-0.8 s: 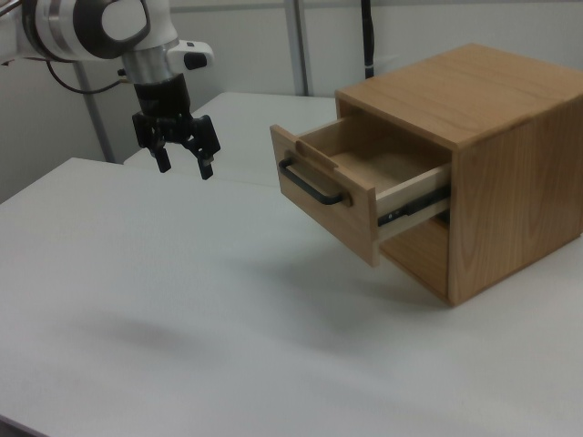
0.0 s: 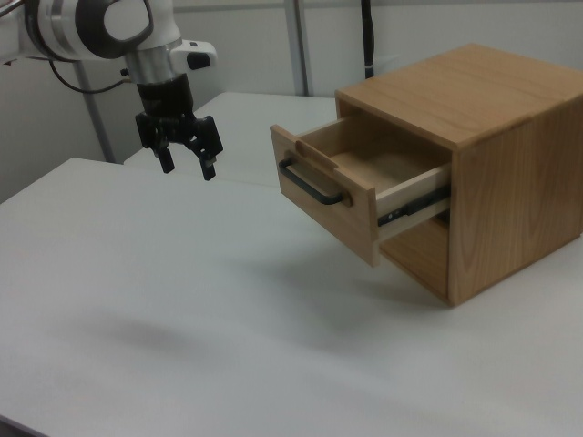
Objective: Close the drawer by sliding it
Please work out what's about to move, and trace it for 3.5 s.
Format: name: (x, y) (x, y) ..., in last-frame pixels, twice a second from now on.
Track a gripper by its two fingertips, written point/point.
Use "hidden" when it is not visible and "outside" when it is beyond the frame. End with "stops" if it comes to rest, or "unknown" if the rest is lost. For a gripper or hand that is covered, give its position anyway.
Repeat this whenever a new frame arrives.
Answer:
wooden drawer with black handle: (361, 180) (361, 180) (361, 180) (374, 174) (400, 163) (418, 155) (420, 155) (423, 154)
gripper: (211, 178)/(173, 173) (209, 184)/(196, 181) (263, 193)/(254, 190) (311, 188)/(304, 184) (359, 174)/(352, 169) (389, 167)/(380, 161) (374, 185)/(358, 176) (253, 204)/(225, 195)

